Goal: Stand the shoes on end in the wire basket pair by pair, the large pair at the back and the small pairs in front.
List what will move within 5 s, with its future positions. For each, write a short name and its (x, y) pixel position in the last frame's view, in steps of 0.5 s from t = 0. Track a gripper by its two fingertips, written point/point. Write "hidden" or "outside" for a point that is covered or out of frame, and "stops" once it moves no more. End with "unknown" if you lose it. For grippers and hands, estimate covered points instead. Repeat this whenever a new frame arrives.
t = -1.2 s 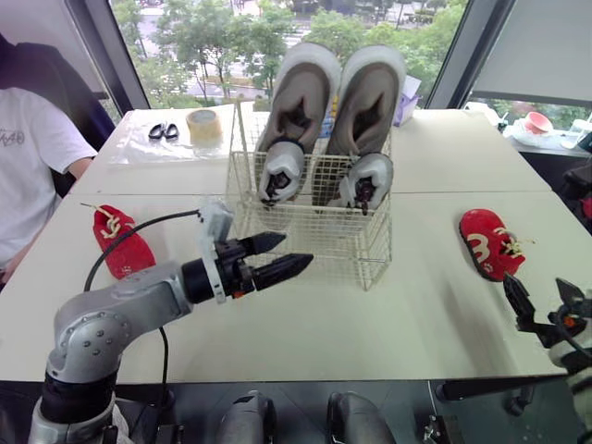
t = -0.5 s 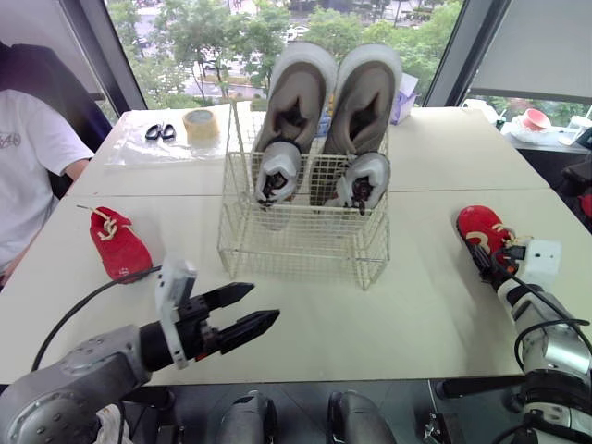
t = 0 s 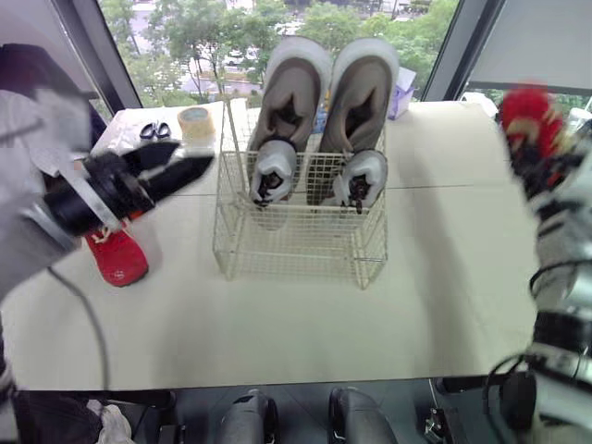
small red shoe with cream laces: (532, 127) (350, 28) (313, 27) (276, 25) (224, 15) (257, 25) (284, 35) (328, 55) (379, 78) (368, 172) (364, 220)
left gripper: (180, 143)/(215, 157) (205, 12)/(202, 46) (201, 7)/(202, 33) (198, 2)/(202, 19) (179, 0)/(191, 3) (211, 2)/(216, 19) (236, 16)/(236, 36) (227, 78)/(228, 93) (212, 151)/(214, 159) (202, 154)/(204, 162) (197, 156)/(198, 164)
right gripper: (516, 137)/(536, 136) (352, 48)/(364, 40) (363, 52)/(384, 24) (375, 55)/(404, 8) (378, 16)/(415, 0) (363, 1)/(400, 0) (366, 0)/(388, 0) (390, 7)/(403, 0) (416, 17)/(423, 0) (366, 154)/(380, 118) (357, 221)/(359, 178)

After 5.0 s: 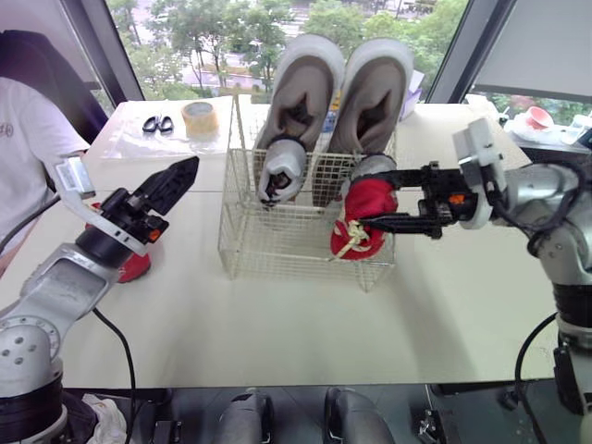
small red shoe with cream laces: (364, 220) (366, 232) stops
small red shoe with cream laces: (115, 246) (115, 246) (115, 246) (112, 246) (107, 218) (125, 113) (244, 129) (263, 167) (258, 182) (262, 198) (272, 216)
left gripper: (197, 156)/(198, 164) (180, 148)/(182, 156) (54, 188)/(52, 196) (84, 208)/(80, 216) (106, 198)/(100, 206) (121, 94)/(118, 106) (229, 117)/(232, 131) (247, 158)/(248, 170) (242, 175)/(247, 185) (232, 202)/(245, 215) (219, 236)/(243, 255)
right gripper: (357, 221)/(359, 178) (388, 200)/(371, 147) (380, 290)/(347, 218) (363, 297)/(337, 227) (350, 297)/(331, 230) (356, 269)/(340, 209) (359, 241)/(343, 185) (357, 243)/(340, 189) (355, 250)/(340, 199) (357, 263)/(343, 213) (362, 279)/(348, 229)

